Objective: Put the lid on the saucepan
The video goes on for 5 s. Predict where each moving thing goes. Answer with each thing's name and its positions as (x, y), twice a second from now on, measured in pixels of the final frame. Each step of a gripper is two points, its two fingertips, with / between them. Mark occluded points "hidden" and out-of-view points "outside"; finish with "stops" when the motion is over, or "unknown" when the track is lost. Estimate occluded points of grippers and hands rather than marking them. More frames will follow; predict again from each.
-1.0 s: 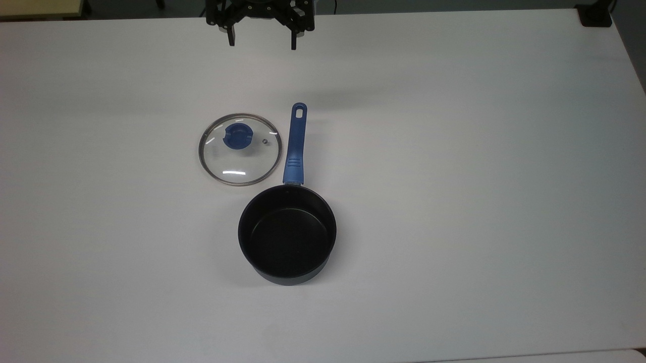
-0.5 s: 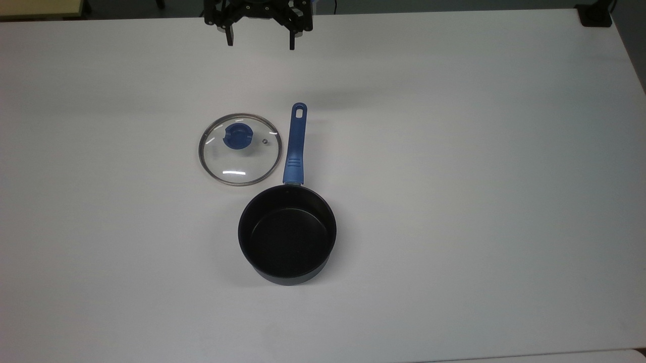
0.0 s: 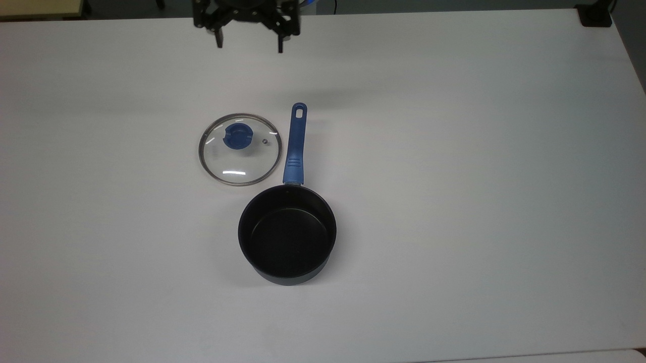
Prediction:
glass lid with blue knob: (240, 148) (240, 148) (240, 148) (240, 149) (232, 153) (220, 171) (275, 212) (292, 223) (290, 224) (290, 232) (290, 231)
gripper: (222, 45)/(276, 50) (194, 82)/(243, 86) (210, 130)/(253, 132) (223, 136)/(257, 138) (216, 139)/(244, 141) (193, 148)/(226, 151) (263, 199)/(297, 198) (274, 205)/(308, 203) (273, 203)/(307, 201) (265, 204)/(312, 202) (253, 134)/(307, 132)

